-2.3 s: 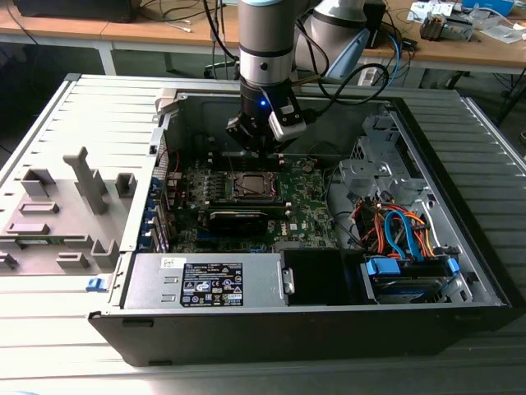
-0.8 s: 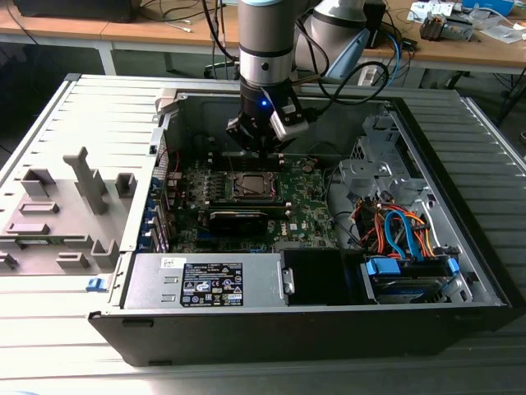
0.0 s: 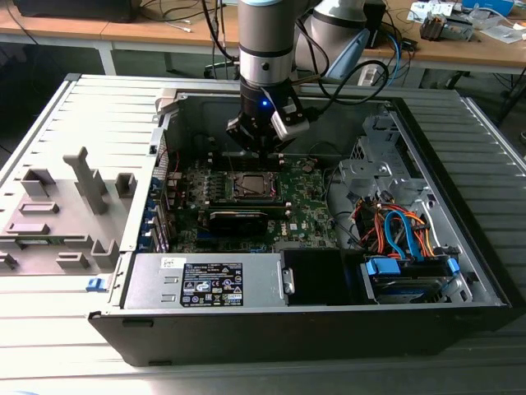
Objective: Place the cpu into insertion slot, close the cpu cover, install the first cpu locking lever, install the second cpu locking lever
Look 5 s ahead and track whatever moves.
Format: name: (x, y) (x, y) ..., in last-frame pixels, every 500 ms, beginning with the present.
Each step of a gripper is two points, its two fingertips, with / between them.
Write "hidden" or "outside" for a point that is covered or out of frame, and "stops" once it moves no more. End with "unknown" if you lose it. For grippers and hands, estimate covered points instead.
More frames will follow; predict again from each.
gripper: (263, 166)/(263, 166) (264, 166)/(263, 166) (264, 166)/(263, 166) (264, 166)/(263, 166) (262, 166)/(262, 166) (257, 165)/(257, 165) (257, 163)/(257, 163) (257, 163)/(257, 163) (256, 164)/(256, 164) stops

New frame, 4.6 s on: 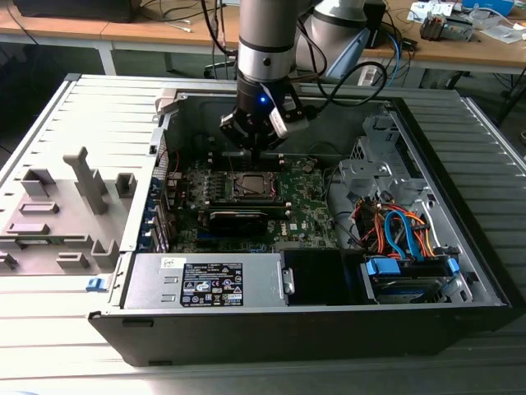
gripper: (255, 164)/(254, 164) (252, 164)/(252, 164) (251, 164)/(251, 164) (250, 164)/(250, 164) (249, 164)/(248, 164) (247, 164)/(247, 164) stops

